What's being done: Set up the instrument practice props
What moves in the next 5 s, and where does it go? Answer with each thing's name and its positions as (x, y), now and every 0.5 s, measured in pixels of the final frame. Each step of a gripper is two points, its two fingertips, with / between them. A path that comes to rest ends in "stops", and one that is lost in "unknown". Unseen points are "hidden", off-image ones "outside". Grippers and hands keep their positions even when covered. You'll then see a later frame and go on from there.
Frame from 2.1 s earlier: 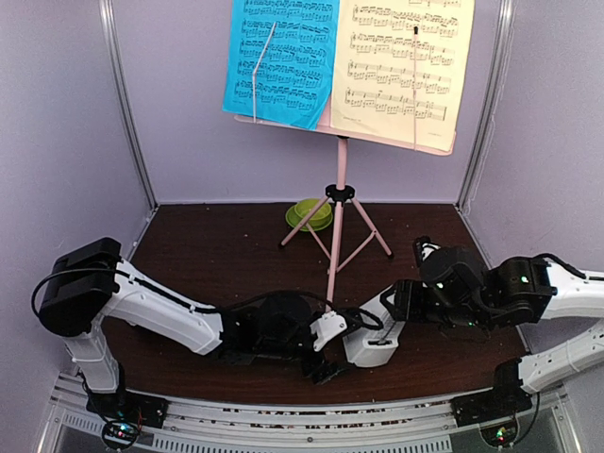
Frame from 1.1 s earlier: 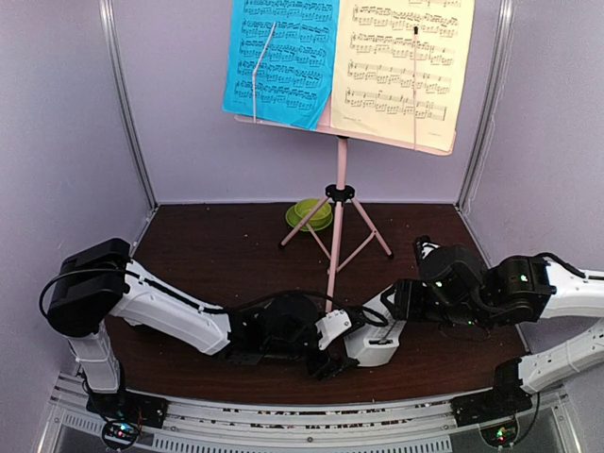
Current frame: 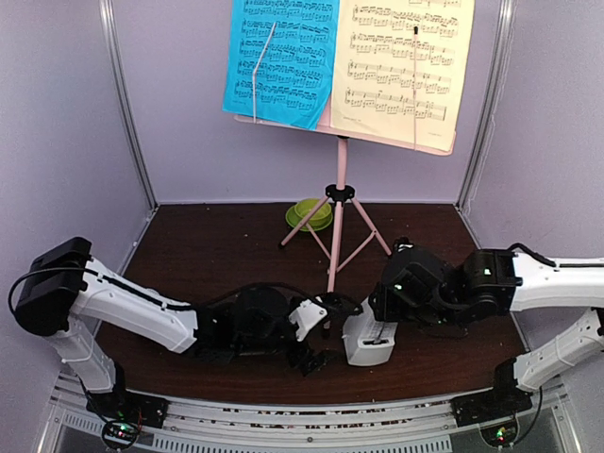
white metronome: (369, 330) (363, 329) (363, 329) (359, 330) (348, 333) (337, 338) (336, 339) (335, 339) (332, 338) (328, 336) (326, 329)
robot's left gripper: (324, 314)/(342, 352) (322, 298)/(344, 336) (328, 254)/(364, 279) (321, 253)/(365, 268) (329, 273)/(372, 286) (324, 301)/(361, 319) (327, 310)/(348, 322) (327, 309)/(349, 322) (324, 308)/(345, 322) (319, 308)/(340, 323) (316, 301)/(336, 316)
robot's right gripper: (371, 299)/(396, 300) (346, 296)/(389, 298) (413, 293)/(434, 306) (392, 339)/(404, 344) (360, 358)/(370, 360) (360, 351)/(370, 354) (376, 349)/(388, 353) (360, 344)/(373, 342) (351, 356)/(362, 353) (348, 357)/(353, 356) (352, 350)/(353, 350)

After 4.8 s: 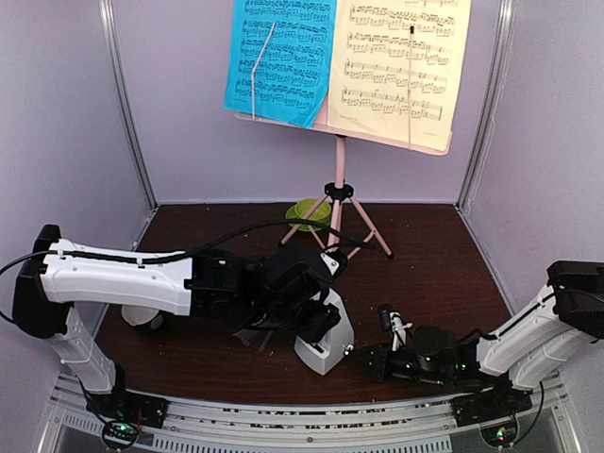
white metronome: (326, 333) (327, 323) (334, 311) (337, 302) (339, 290) (352, 274) (358, 264) (349, 287) (349, 310) (353, 325) (354, 327)
robot's left gripper: (316, 303)/(337, 319) (318, 294)/(339, 309) (319, 276)/(339, 294) (320, 270)/(340, 289) (320, 257)/(341, 276) (324, 252)/(344, 273) (325, 252)/(343, 278) (347, 249)/(366, 272) (351, 278)/(368, 296) (353, 288)/(372, 305) (319, 289)/(340, 314)
robot's right gripper: (350, 353)/(352, 353) (352, 343)/(357, 342) (355, 331)/(361, 330) (359, 320)/(363, 319) (361, 309)/(362, 309) (380, 288)/(380, 288) (387, 278)/(387, 279) (401, 281)/(406, 298) (407, 301)/(425, 315) (392, 295)/(415, 302) (384, 298)/(404, 302)

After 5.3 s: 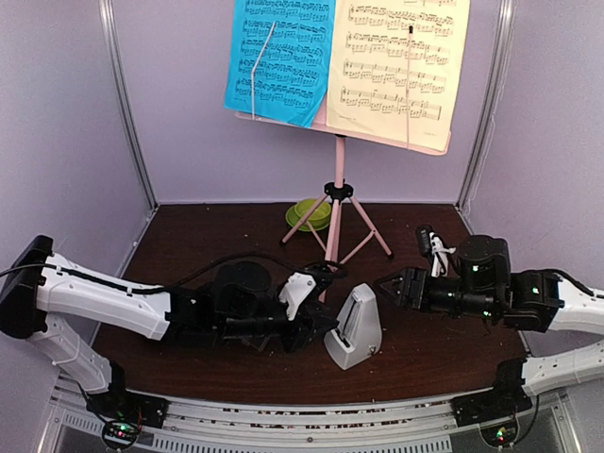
robot's left gripper: (329, 309)/(337, 323) (348, 310)/(351, 317) (347, 305)/(350, 309) (355, 306)/(357, 309) (356, 307)/(357, 309) (353, 314)/(355, 319) (324, 311)/(330, 330) (317, 367)/(318, 375) (367, 362)/(368, 369) (342, 350)/(345, 364) (354, 363)/(356, 370)
robot's right gripper: (376, 284)/(392, 287) (368, 288)/(378, 289) (366, 292)/(374, 293) (368, 290)/(373, 291) (368, 288)/(372, 289) (364, 289)/(368, 290) (369, 283)/(389, 285) (386, 333)/(399, 335) (391, 317)/(408, 323) (387, 319)/(410, 325) (388, 320)/(410, 327)

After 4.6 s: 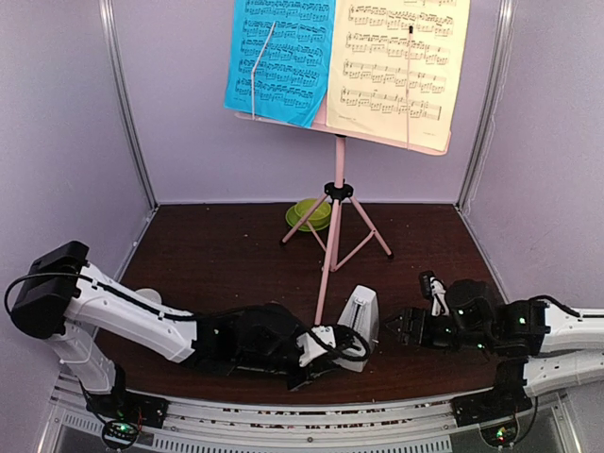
white metronome: (355, 330) (358, 321) (357, 316) stops
robot's left gripper: (338, 358)/(340, 368) (369, 351)/(371, 359) (328, 332)/(335, 352) (330, 269)/(341, 287) (344, 268)/(355, 286) (344, 271)/(353, 288) (344, 271)/(353, 288) (343, 271)/(353, 289) (339, 258)/(356, 287) (351, 265)/(369, 294) (355, 277)/(363, 297)
robot's right gripper: (382, 324)/(406, 329) (393, 320)/(415, 327) (380, 324)/(406, 320) (360, 312)/(385, 298) (364, 301)/(386, 289) (364, 298)/(384, 287) (364, 292)/(376, 285) (368, 296)/(380, 289) (377, 291)/(392, 281) (382, 298)/(398, 287) (377, 305)/(393, 291)

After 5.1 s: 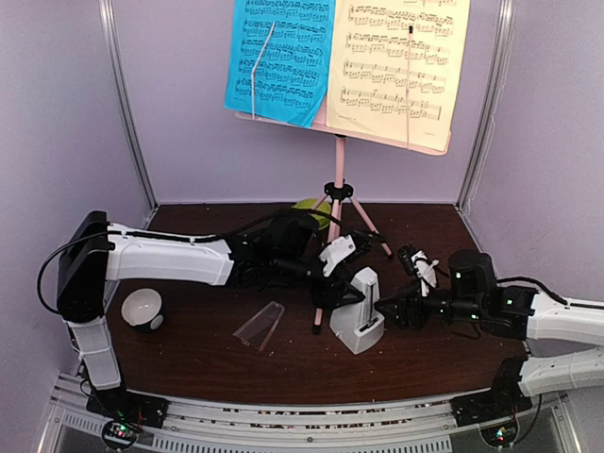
robot's left gripper: (355, 279)/(362, 299) (346, 267)/(357, 295) (348, 264)/(369, 293) (355, 272)/(367, 293) (356, 280)/(359, 294) (356, 281)/(358, 295) (353, 280)/(356, 294) (351, 275)/(356, 299) (328, 247)/(344, 283) (293, 225)/(320, 248) (246, 220)/(277, 225)
robot's right gripper: (376, 306)/(392, 293) (372, 307)/(388, 292) (379, 305)/(396, 290) (378, 308)/(395, 293) (368, 307)/(386, 291) (362, 303)/(377, 289) (364, 298)/(371, 291) (362, 298)/(373, 287) (376, 289)/(391, 280) (401, 299)/(419, 294) (419, 242)/(450, 242)

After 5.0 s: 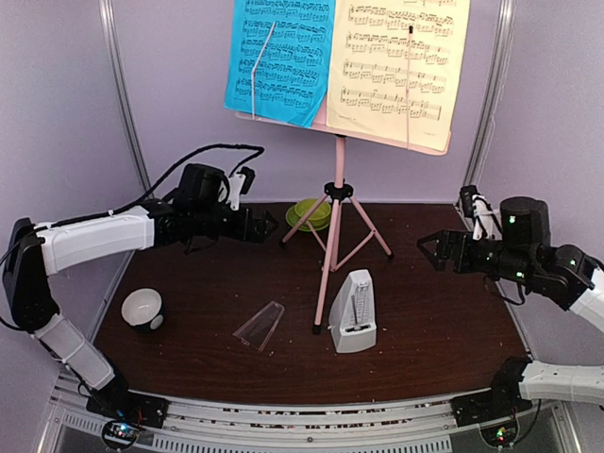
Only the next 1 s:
robot's left gripper: (246, 220)/(277, 225) (183, 187)/(215, 183) (159, 226)/(191, 225)
robot's right gripper: (419, 242)/(450, 242) (448, 192)/(480, 199) (441, 237)/(470, 245)

